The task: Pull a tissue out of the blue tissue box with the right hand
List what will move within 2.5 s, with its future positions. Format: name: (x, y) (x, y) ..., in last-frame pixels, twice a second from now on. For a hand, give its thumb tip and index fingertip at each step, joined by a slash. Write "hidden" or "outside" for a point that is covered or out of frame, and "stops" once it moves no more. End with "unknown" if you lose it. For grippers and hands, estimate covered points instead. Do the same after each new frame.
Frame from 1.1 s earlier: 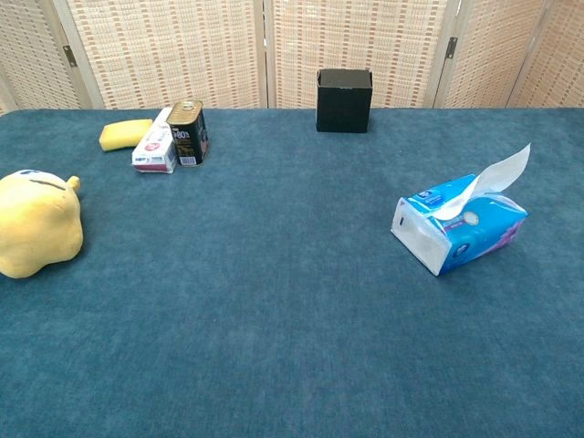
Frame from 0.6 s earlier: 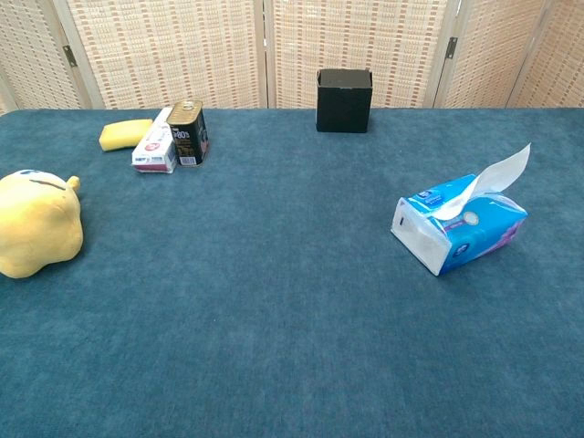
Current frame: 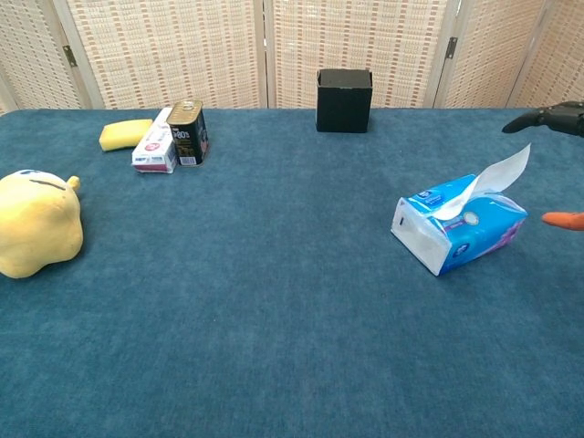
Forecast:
white tissue: (489, 182) (487, 184) (495, 173) (553, 155) (554, 298) (538, 327)
right hand: (543, 218)/(504, 130) (493, 208)/(485, 176) (522, 151)/(526, 140) outside outside outside

